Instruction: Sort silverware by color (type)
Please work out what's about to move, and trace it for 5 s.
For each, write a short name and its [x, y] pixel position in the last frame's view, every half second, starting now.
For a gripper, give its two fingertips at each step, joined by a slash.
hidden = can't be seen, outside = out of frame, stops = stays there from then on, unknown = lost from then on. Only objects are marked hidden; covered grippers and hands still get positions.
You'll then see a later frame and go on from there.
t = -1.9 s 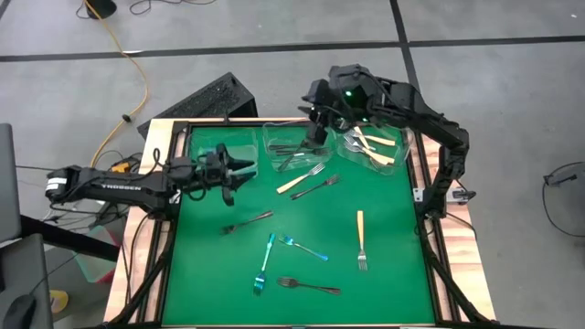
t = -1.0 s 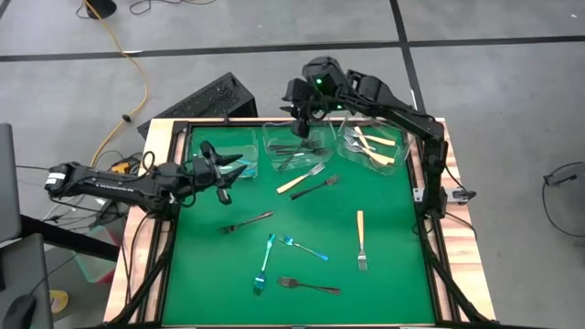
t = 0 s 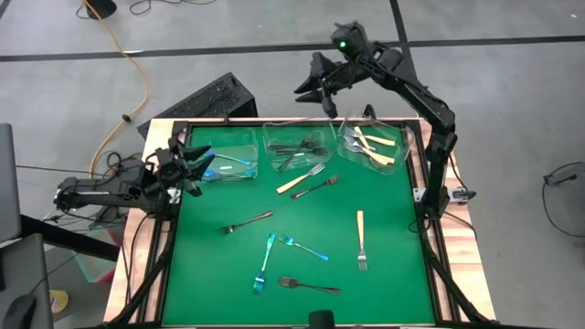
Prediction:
robot's right gripper: [295, 102]/[294, 94] [320, 115]/[319, 109] [341, 120]/[341, 114] [354, 151]/[355, 146] [368, 194]/[371, 189] [371, 217]/[377, 213] [370, 228]/[378, 222] [356, 232]/[368, 227] [352, 228]/[364, 224] [356, 229]/[365, 226] [356, 228]/[360, 226]

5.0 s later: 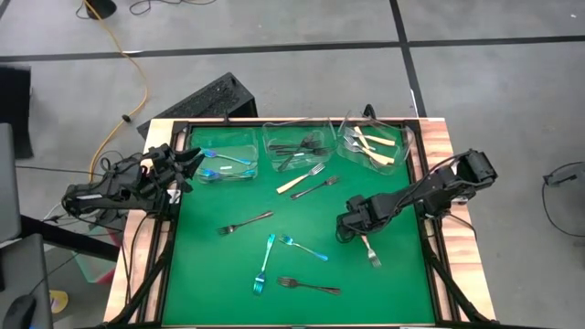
wooden-handled fork: [364, 239] [342, 193] [345, 143] [358, 126] [367, 133] [371, 136] [368, 144] stops
robot's right gripper: [356, 228]/[360, 226] [333, 193]/[336, 191] [325, 122]/[328, 118] [353, 112]/[356, 109] [360, 126]/[362, 123] [363, 127]/[366, 124] [359, 135]/[362, 131] [357, 136]/[361, 132] [352, 127]/[359, 119] [325, 138]/[328, 126] [310, 180]/[308, 169]

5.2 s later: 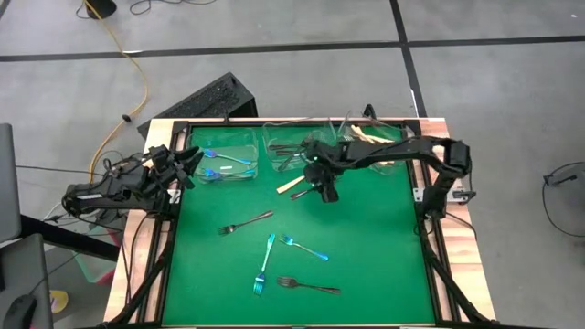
black fork: [316, 187] [316, 187] [316, 187] [316, 188] [316, 187] [307, 173] [296, 139] [298, 121] [299, 133] [300, 136] [300, 140]
robot's right gripper: [311, 190]/[309, 179] [319, 192]/[317, 182] [321, 191]/[320, 182] [327, 190]/[327, 188] [326, 192]/[325, 192] [313, 183]/[312, 182] [292, 139]/[292, 139] [291, 122]/[291, 121] [300, 134]/[300, 133] [303, 139]/[303, 138] [305, 139]/[305, 138]

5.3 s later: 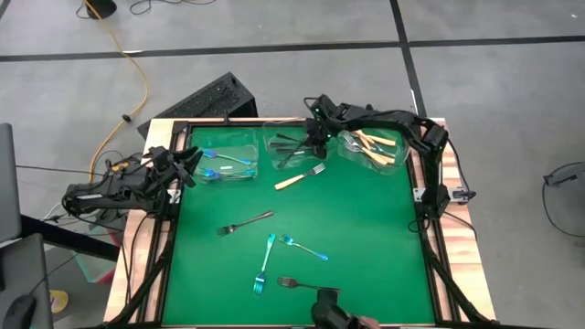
robot's left gripper: [198, 148]/[203, 152] [198, 148]/[203, 152] [199, 149]/[203, 153] [199, 149]/[203, 153] [201, 151]/[205, 156] [212, 171]/[213, 178] [227, 187]/[226, 195] [238, 203]/[238, 209] [237, 215]/[238, 223] stops
robot's right gripper: [306, 144]/[306, 143] [307, 144]/[307, 142] [306, 144]/[307, 140] [297, 132]/[298, 124] [282, 170]/[281, 162] [287, 201]/[285, 193] [302, 213]/[300, 205] [323, 210]/[321, 203] [329, 197]/[327, 188] [338, 189]/[336, 180] [349, 183]/[347, 173]

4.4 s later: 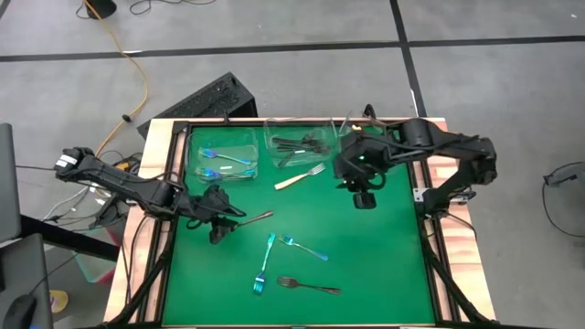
robot's left gripper: [236, 215]/[237, 223] [235, 216]/[237, 223] [236, 215]/[237, 223] [238, 210]/[240, 218] [240, 218]/[242, 226] [242, 221]/[243, 229] [242, 221]/[244, 229] [244, 221]/[245, 229] [250, 221]/[252, 229] [259, 209]/[262, 218] [262, 202]/[265, 210]
robot's right gripper: [337, 189]/[336, 180] [348, 188]/[345, 179] [348, 181]/[348, 173] [343, 188]/[343, 180] [342, 192]/[342, 184] [342, 192]/[342, 184] [328, 201]/[328, 193] [318, 225]/[318, 218] [313, 234]/[313, 227] [305, 236]/[306, 228] [304, 233]/[306, 226]

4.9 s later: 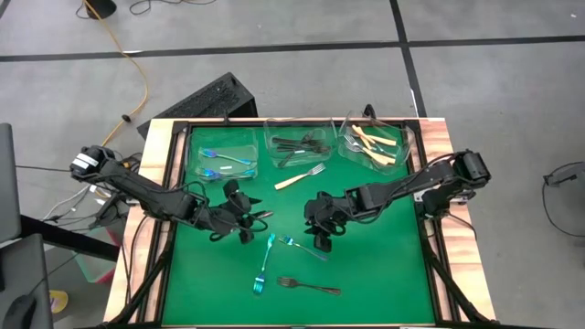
shiny blue fork: [303, 248] [303, 248] [303, 248] [303, 248] [302, 248] [302, 248] [305, 247] [291, 220] [274, 186] [258, 151] [235, 143]
robot's left gripper: [261, 202]/[265, 211] [263, 206]/[265, 215] [263, 205]/[266, 214] [263, 206]/[266, 214] [263, 206]/[266, 215] [263, 207]/[266, 215] [264, 207]/[267, 216] [265, 209]/[267, 218] [243, 195]/[242, 205] [239, 192]/[238, 203] [239, 192]/[238, 203]
robot's right gripper: [305, 233]/[305, 225] [301, 235]/[303, 225] [296, 242]/[298, 232] [295, 245]/[298, 235] [293, 252]/[296, 242] [299, 248]/[301, 243] [300, 246]/[301, 245] [291, 224]/[291, 223] [267, 180]/[268, 180] [249, 143]/[250, 143] [216, 138]/[217, 137]

